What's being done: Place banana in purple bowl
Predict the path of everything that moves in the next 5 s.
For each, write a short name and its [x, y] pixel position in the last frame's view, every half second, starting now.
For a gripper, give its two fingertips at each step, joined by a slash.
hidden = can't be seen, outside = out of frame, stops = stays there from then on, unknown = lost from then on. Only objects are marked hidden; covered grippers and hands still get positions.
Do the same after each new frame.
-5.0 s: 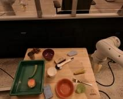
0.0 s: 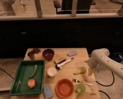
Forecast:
robot's right gripper: [89, 75]/[85, 63] [89, 76]/[84, 64] [89, 76]/[84, 65] [89, 76]/[84, 65] [90, 77]/[84, 66] [90, 77]/[84, 66] [90, 78]/[84, 66] [90, 78]/[84, 67] stops

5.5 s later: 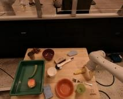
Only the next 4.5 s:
yellow banana: [80, 72] [79, 71] [79, 71] [79, 70] [78, 69] [78, 69] [78, 68] [77, 67] [77, 67] [77, 66]
robot's right gripper: [90, 78]/[84, 67] [89, 78]/[82, 68] [86, 77]/[82, 70] [84, 74]/[84, 73] [85, 73]/[85, 72] [85, 71]/[84, 70] [84, 70]/[84, 69] [83, 69]/[82, 68] [81, 67]/[81, 66] [80, 65]/[79, 64]

